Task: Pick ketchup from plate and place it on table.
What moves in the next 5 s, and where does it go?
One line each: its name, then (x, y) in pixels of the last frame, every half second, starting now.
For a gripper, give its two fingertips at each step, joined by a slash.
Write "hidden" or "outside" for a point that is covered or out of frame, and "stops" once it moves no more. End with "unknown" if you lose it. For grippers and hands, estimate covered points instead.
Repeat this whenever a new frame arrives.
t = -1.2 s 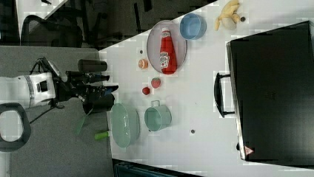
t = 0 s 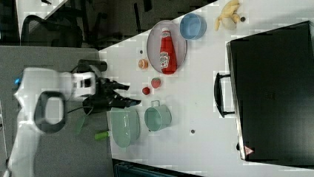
red ketchup bottle: (168, 52) (168, 52) (168, 52) (168, 52) (168, 52) (168, 52) (157, 51) (141, 50) (125, 48) (134, 68) (154, 91)
black robot gripper: (129, 88)/(141, 102) (141, 80)/(153, 87) (149, 68)/(161, 74) (158, 56)/(168, 60) (165, 50)/(174, 53) (168, 51)/(177, 53) (157, 51)/(167, 52) (142, 50)/(152, 51) (126, 50)/(137, 50) (134, 70)/(145, 71) (154, 91)/(165, 94)

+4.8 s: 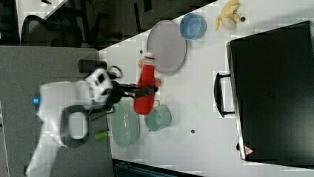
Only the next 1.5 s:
red ketchup bottle: (146, 87) (166, 97) (183, 105) (189, 106)
black robot gripper: (146, 88)/(157, 90) (166, 97)/(177, 100) (179, 103)/(190, 107) (168, 95)/(183, 101)

